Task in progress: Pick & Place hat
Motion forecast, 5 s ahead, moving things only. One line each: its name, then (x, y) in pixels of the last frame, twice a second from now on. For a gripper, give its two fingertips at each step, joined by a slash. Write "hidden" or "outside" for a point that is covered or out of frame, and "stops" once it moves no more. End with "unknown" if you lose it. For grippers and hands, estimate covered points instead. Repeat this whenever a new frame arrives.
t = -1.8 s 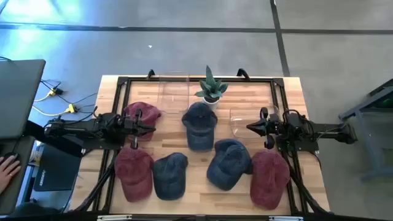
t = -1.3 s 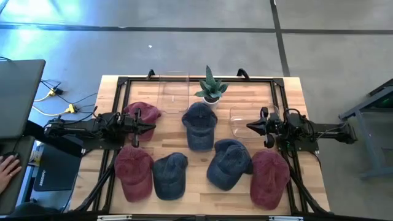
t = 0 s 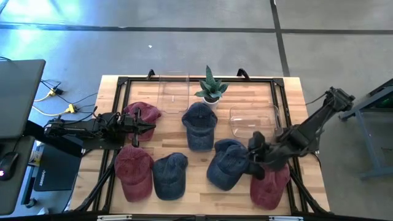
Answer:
navy blue cap: (229, 164) (229, 164) (225, 166) (219, 169) (214, 165) (209, 168) (204, 172) (203, 176) stops
robot's left gripper: (156, 127)/(156, 127) (156, 127)/(156, 127) (156, 127)/(156, 127) (154, 128)/(154, 128) (148, 129)/(148, 129) (162, 135)/(162, 135) (195, 157)/(192, 165) (199, 179)/(192, 186) (193, 179)/(190, 182) (203, 162)/(200, 173) (204, 179)/(194, 191)
robot's right gripper: (238, 158)/(238, 158) (247, 160)/(252, 155) (235, 163)/(238, 158) (232, 163)/(232, 162) (220, 167)/(220, 167) (210, 175)/(210, 175) stops

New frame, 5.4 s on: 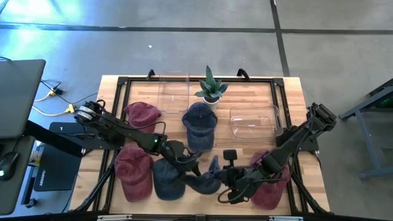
navy blue cap: (204, 179) (202, 183) (198, 187) (199, 192) (198, 190) (198, 186) (198, 186) (200, 194) (201, 197) (203, 196) (203, 195)
robot's left gripper: (203, 182)/(200, 186) (198, 183)/(198, 183) (196, 184)/(196, 184) (194, 186)/(194, 186) (196, 185)/(196, 185) (198, 185)/(195, 188) (207, 174)/(199, 187) (193, 198)/(185, 203) (190, 200)/(190, 201) (204, 189)/(196, 197) (208, 189)/(201, 198)
robot's right gripper: (214, 177)/(214, 177) (213, 188)/(213, 185) (214, 187)/(209, 175) (224, 207)/(218, 199) (213, 197)/(209, 188) (210, 191)/(210, 190) (209, 190)/(209, 189) (214, 194)/(214, 194) stops

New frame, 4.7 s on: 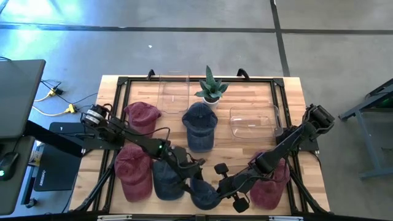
navy blue cap: (204, 195) (203, 196) (204, 200) (205, 200) (208, 202) (208, 203) (208, 204) (207, 204) (205, 202) stops
robot's left gripper: (206, 188)/(199, 196) (206, 194)/(197, 203) (197, 204)/(194, 206) (198, 203)/(198, 203) (194, 205)/(194, 205) (197, 204)/(193, 206) (192, 208)/(185, 212) (195, 207)/(190, 211) (198, 205)/(195, 208) (198, 205)/(198, 206) (202, 200)/(201, 201)
robot's right gripper: (214, 197)/(214, 196) (214, 196)/(214, 196) (216, 199)/(215, 198) (217, 207)/(212, 199) (228, 220)/(221, 212) (216, 208)/(212, 201) (219, 210)/(218, 209) (217, 209)/(216, 207) (211, 205)/(207, 196) (208, 200)/(204, 190) (206, 204)/(203, 195)

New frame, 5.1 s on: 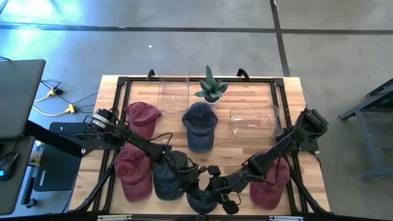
navy blue cap: (203, 201) (204, 200) (224, 167) (246, 126) (253, 111) (253, 118) (252, 122) stops
robot's left gripper: (202, 200)/(201, 201) (200, 193)/(194, 197) (191, 174)/(187, 182) (187, 173)/(184, 182) stops
robot's right gripper: (206, 203)/(203, 196) (208, 199)/(208, 198) (232, 165)/(232, 165) (249, 119)/(249, 118) (255, 109)/(255, 109) (256, 119)/(256, 119) (255, 120)/(255, 120) (253, 120)/(253, 119) (255, 117)/(255, 115) (256, 120)/(258, 113) (259, 116)/(261, 109)

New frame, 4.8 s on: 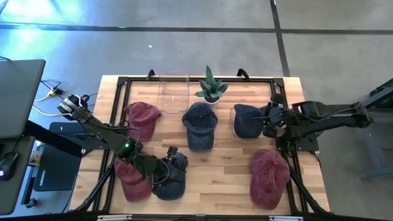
maroon cap: (269, 179) (269, 179) (269, 179) (269, 179) (269, 179) (269, 179) (269, 179) (269, 179) (269, 179) (265, 185) (243, 177)
robot's right gripper: (258, 116)/(260, 109) (257, 115)/(260, 107) (252, 116)/(254, 108) (255, 115)/(256, 109) (255, 113)/(257, 105) (237, 137)/(238, 129) (243, 179)/(243, 174) (271, 172)/(275, 165) (274, 169)/(277, 158) (269, 175)/(270, 175) (236, 161)/(236, 159)

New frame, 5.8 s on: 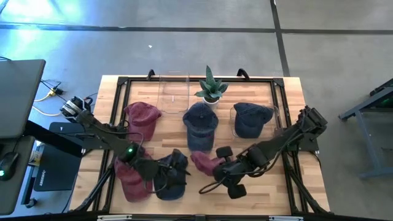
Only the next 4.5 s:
maroon cap: (209, 164) (208, 166) (206, 168) (204, 172) (202, 175) (200, 177) stops
robot's left gripper: (191, 176)/(187, 184) (201, 174)/(197, 182) (208, 168)/(200, 181) (199, 180)/(195, 186) (194, 184)/(194, 184) (193, 183)/(193, 183) (186, 186)/(186, 186) (186, 181)/(186, 181) (190, 179)/(185, 188) (199, 180)/(194, 191)
robot's right gripper: (220, 177)/(219, 176) (216, 181)/(215, 179) (214, 182)/(213, 180) (214, 182)/(213, 180) (214, 184)/(210, 175) (220, 185)/(214, 176) (221, 185)/(218, 180) (217, 182)/(217, 181) (215, 180)/(215, 179) (213, 179)/(213, 178)

